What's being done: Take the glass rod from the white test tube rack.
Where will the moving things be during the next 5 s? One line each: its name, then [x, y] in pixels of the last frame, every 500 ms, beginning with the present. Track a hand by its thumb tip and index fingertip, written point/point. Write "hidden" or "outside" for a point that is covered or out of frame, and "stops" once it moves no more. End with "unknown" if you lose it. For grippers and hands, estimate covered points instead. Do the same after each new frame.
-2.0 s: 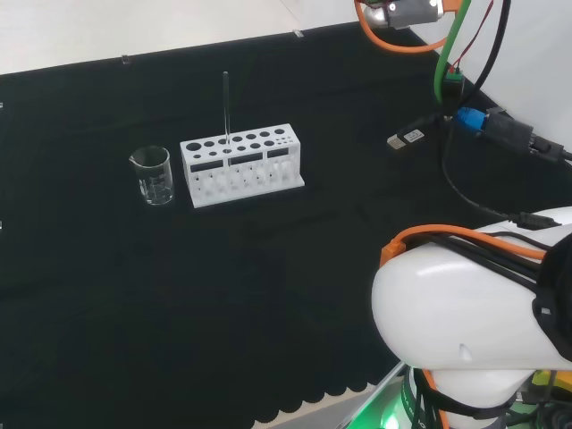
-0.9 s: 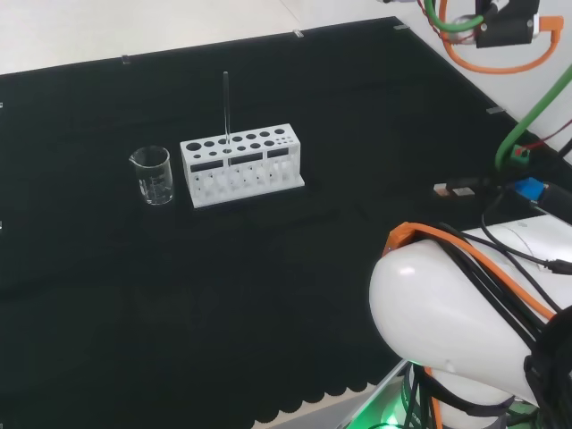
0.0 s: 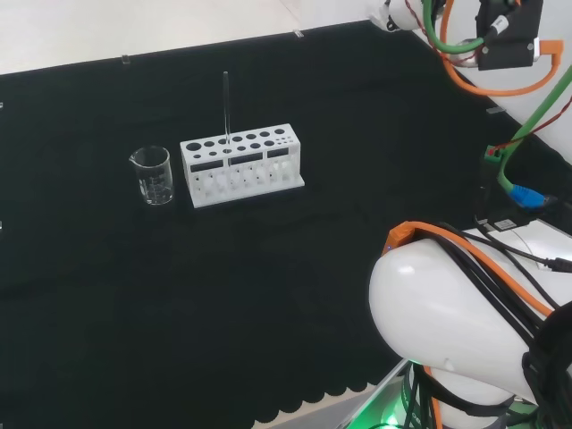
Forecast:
five-fingered robot hand: [371, 15]/[383, 0] [367, 20]/[380, 0] [344, 26]/[356, 0] [320, 32]/[332, 0] [299, 39]/[312, 1] [282, 45]/[295, 3] [264, 51]/[278, 4] [248, 57]/[261, 13] [233, 63]/[245, 21] [219, 70]/[230, 29] [213, 73]/[222, 35]

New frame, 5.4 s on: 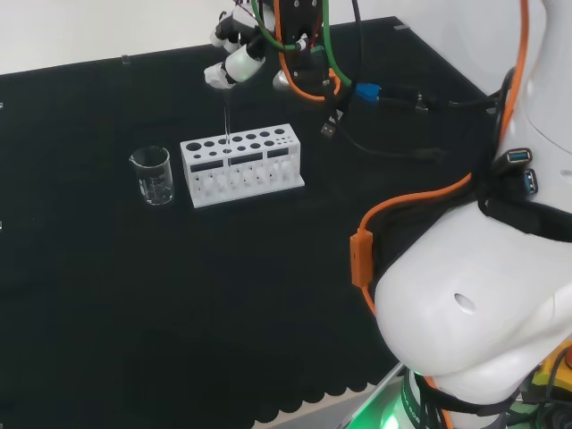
clear glass rod: [228, 127] [228, 127] [228, 127] [228, 127] [228, 127] [228, 127] [228, 127] [227, 120] [228, 109] [226, 96] [231, 83]
five-fingered robot hand: [208, 76]/[216, 39] [205, 81]/[211, 46] [204, 83]/[206, 51] [211, 87]/[212, 62] [218, 91]/[218, 73] [221, 94]/[220, 81] [220, 93]/[219, 83] [220, 86]/[219, 74] [221, 73]/[219, 61] [217, 61]/[216, 48] [221, 53]/[220, 39]

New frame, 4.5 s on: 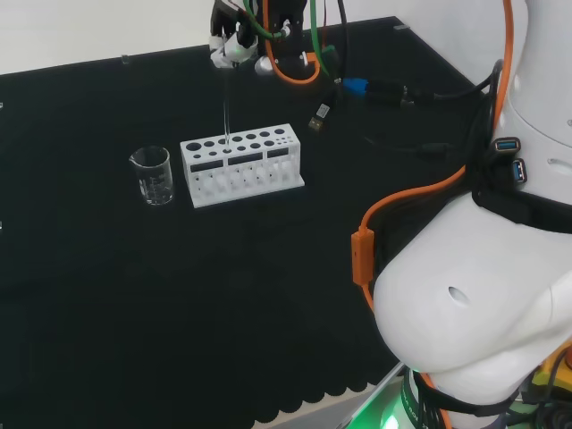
clear glass rod: [226, 96] [231, 83] [230, 70] [227, 62] [224, 63] [215, 67] [192, 74] [164, 75] [156, 92] [138, 103] [117, 112]
five-fingered robot hand: [217, 61]/[216, 48] [221, 53]/[220, 39] [220, 38]/[219, 24] [219, 28]/[218, 14] [216, 29]/[214, 14] [206, 33]/[204, 19] [182, 39]/[181, 24] [154, 38]/[151, 23] [145, 55]/[141, 41] [127, 66]/[123, 52] [105, 74]/[102, 60]

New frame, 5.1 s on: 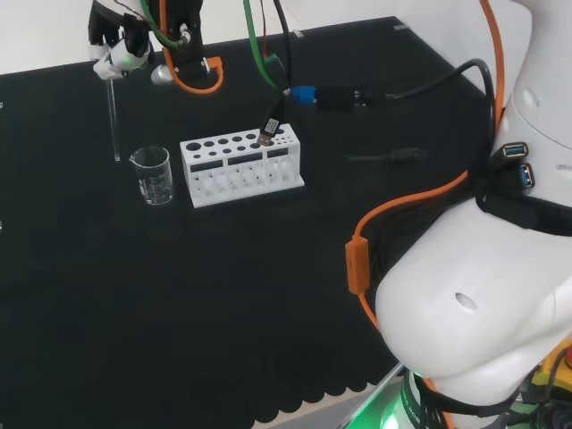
clear glass rod: [112, 109] [114, 117] [145, 111] [158, 118] [157, 131] [148, 138] [148, 135] [159, 128] [164, 127] [159, 138] [149, 138]
five-fingered robot hand: [100, 72]/[97, 57] [103, 79]/[100, 65] [134, 75]/[131, 63] [148, 82]/[145, 70] [147, 96]/[143, 85] [138, 103]/[133, 93] [139, 101]/[134, 90] [150, 93]/[146, 81] [156, 92]/[153, 80] [153, 104]/[150, 93] [140, 104]/[136, 93]

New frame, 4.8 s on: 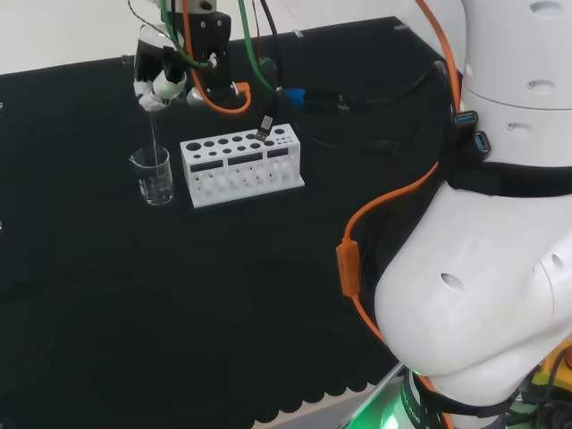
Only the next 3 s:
clear glass rod: [154, 138] [142, 139] [138, 139] [143, 134] [147, 130] stops
five-fingered robot hand: [146, 104]/[142, 93] [132, 105]/[128, 94] [127, 105]/[122, 94] [132, 100]/[128, 89] [137, 96]/[133, 85] stops

